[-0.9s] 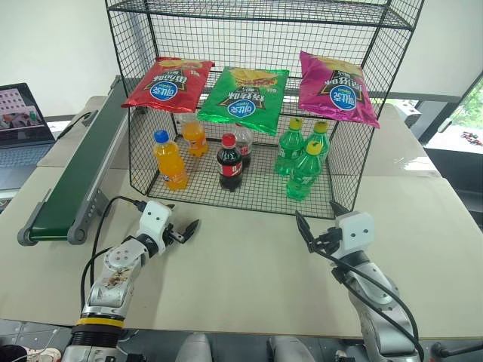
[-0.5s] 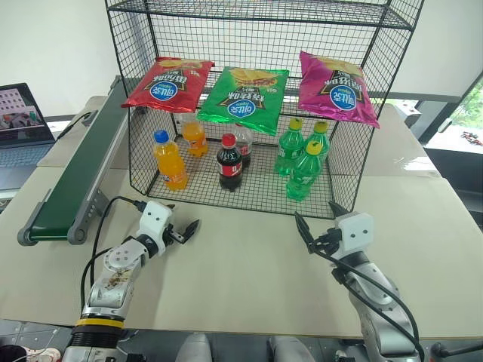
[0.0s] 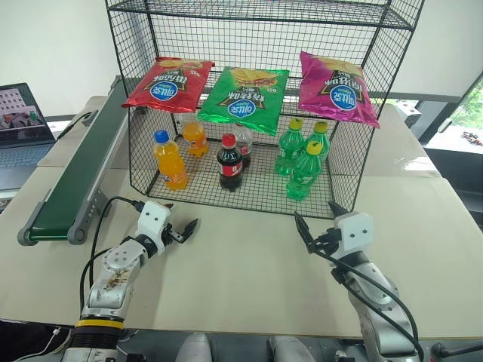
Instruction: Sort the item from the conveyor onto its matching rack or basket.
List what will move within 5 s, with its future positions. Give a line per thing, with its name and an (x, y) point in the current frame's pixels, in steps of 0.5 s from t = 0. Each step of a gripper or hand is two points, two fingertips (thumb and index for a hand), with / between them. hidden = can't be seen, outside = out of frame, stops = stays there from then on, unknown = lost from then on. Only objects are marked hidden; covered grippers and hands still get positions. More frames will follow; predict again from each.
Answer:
red chip bag: (170, 85) (109, 44) (114, 70) (116, 93) (102, 110) (92, 128) (80, 154) (64, 185) (62, 214) (63, 218) (113, 133)
green chip bag: (245, 99) (272, 102) (271, 102) (269, 102) (266, 102) (270, 102) (270, 102) (270, 102) (270, 102) (270, 102) (277, 100)
left gripper: (174, 204)/(198, 218) (174, 204)/(198, 218) (170, 204)/(196, 218) (155, 203)/(183, 216) (91, 231)/(115, 222) (41, 220)/(56, 239) (22, 223)/(40, 249) (23, 224)/(40, 248) (23, 223)/(37, 244) (29, 229)/(34, 238) (86, 109)/(90, 119)
right gripper: (294, 211)/(328, 201) (294, 211)/(328, 201) (291, 210)/(324, 199) (285, 207)/(317, 192) (245, 204)/(262, 171) (223, 208)/(224, 159) (213, 207)/(212, 150) (213, 213)/(209, 154) (212, 213)/(208, 154) (211, 211)/(209, 152) (225, 179)/(236, 128)
human hand: outside (82, 27)/(74, 47) (96, 73)/(88, 74) (106, 114)/(97, 98) (15, 135)/(20, 153) outside outside outside outside outside outside

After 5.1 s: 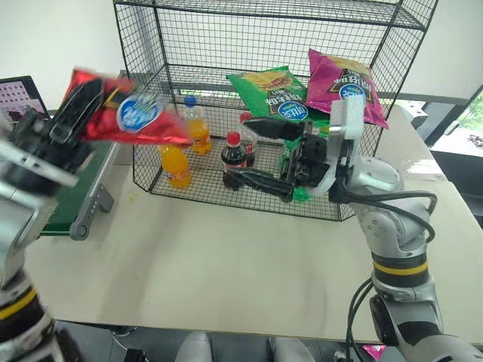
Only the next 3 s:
red chip bag: (125, 112) (157, 95) (179, 79) (181, 84) (183, 90) (186, 79) (186, 75)
left gripper: (100, 78)/(104, 90) (136, 69)/(139, 78) (158, 53)/(160, 61) (155, 68)/(157, 75) (152, 82)/(154, 88) (156, 70)/(158, 76) (156, 58)/(161, 72)
right gripper: (228, 171)/(242, 122) (237, 140)/(265, 94) (241, 114)/(278, 70) (239, 108)/(276, 63) (236, 103)/(275, 57) (235, 94)/(276, 49) (235, 92)/(277, 47)

